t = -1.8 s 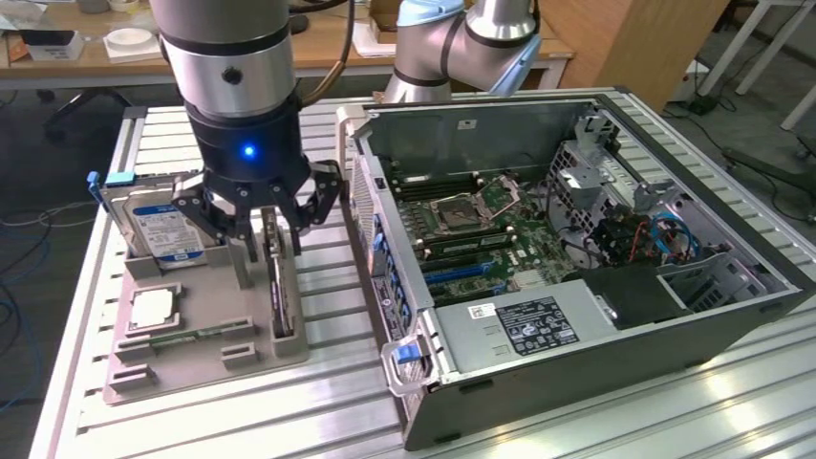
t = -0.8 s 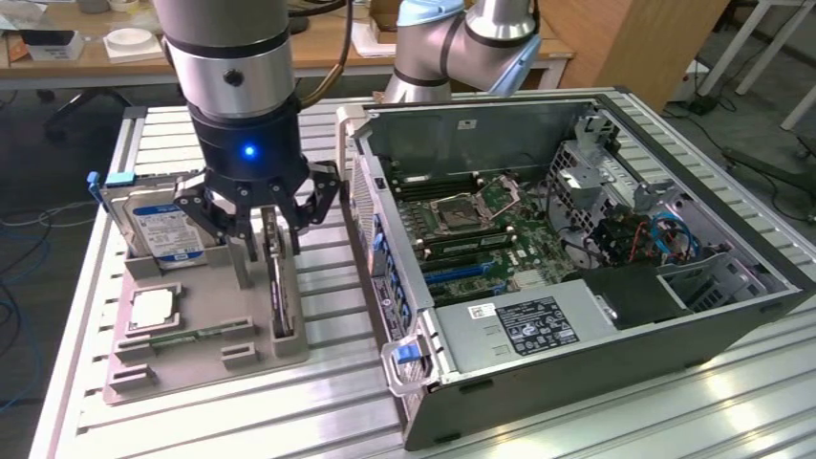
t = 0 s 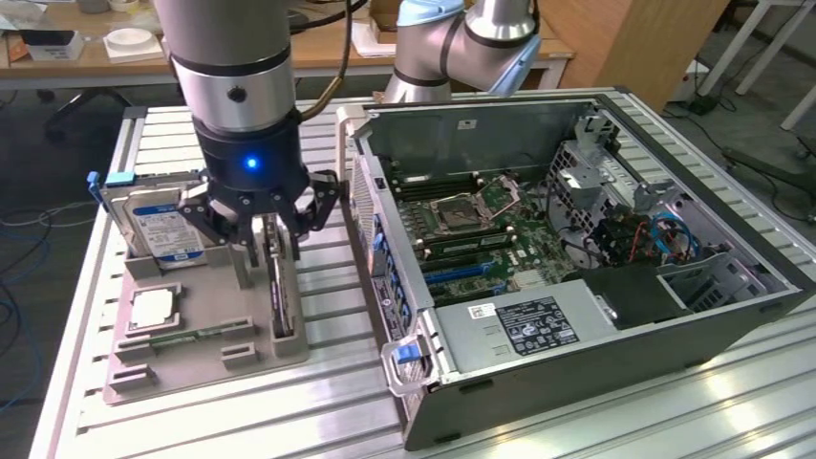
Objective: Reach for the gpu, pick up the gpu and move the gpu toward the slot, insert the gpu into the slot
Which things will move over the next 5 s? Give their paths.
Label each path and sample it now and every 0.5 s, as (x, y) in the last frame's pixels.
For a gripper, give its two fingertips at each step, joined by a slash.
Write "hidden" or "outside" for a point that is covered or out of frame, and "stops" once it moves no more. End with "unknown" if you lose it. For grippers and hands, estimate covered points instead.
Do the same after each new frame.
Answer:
gripper: (294, 259)/(258, 264) (295, 262)/(258, 267) (295, 265)/(259, 271) (295, 267)/(259, 273) stops

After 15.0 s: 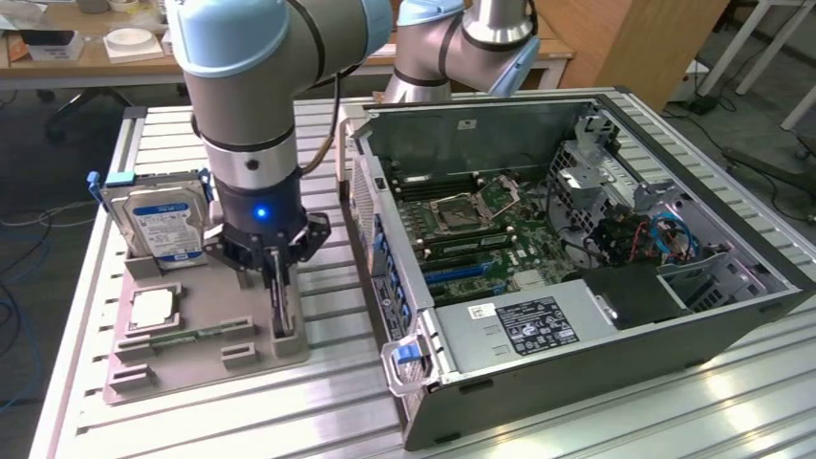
graphics card: (275, 269) (275, 263) (273, 259) (272, 252) (271, 245) (269, 238) (268, 233) (267, 227) (266, 221) (265, 215) (264, 209)
gripper: (284, 283)/(270, 285) (283, 277)/(269, 279) (283, 273)/(268, 275) (281, 267)/(267, 269) (280, 260)/(265, 262) (279, 253)/(264, 255) (278, 247)/(262, 249) (277, 241)/(261, 243) (276, 236)/(260, 238) (275, 231)/(259, 233) (274, 225)/(258, 227)

